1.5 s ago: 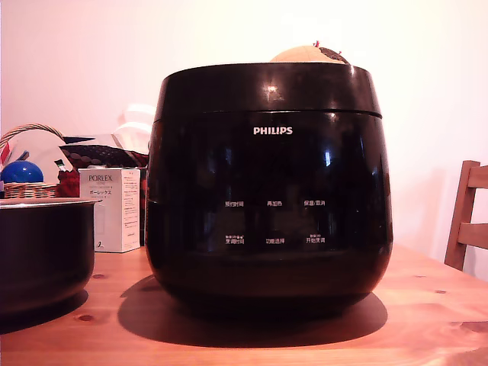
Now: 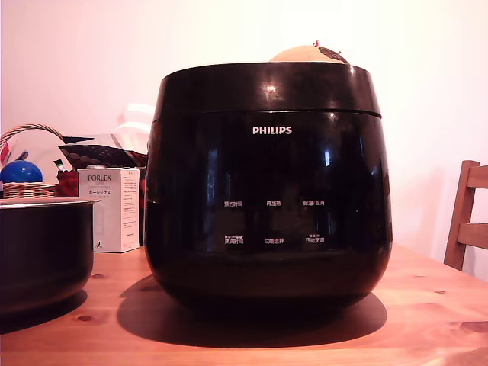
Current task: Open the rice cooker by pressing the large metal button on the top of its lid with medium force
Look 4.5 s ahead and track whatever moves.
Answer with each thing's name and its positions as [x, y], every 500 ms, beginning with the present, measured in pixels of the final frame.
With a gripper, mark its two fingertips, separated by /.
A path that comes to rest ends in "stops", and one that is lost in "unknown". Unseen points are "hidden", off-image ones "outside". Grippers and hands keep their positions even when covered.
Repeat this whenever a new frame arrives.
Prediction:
black rice cooker lid: [268, 91] [268, 91] [268, 91] [268, 91] [268, 91] [268, 91] [268, 91] [268, 89] [263, 74] [259, 59]
black robot gripper: outside outside [244, 23]/[241, 28] [276, 63]/[273, 67] [283, 73]/[280, 76] [283, 75]/[280, 78] [283, 76]/[280, 78] [259, 67]/[256, 70] [180, 41]/[177, 45] [100, 16]/[97, 20]

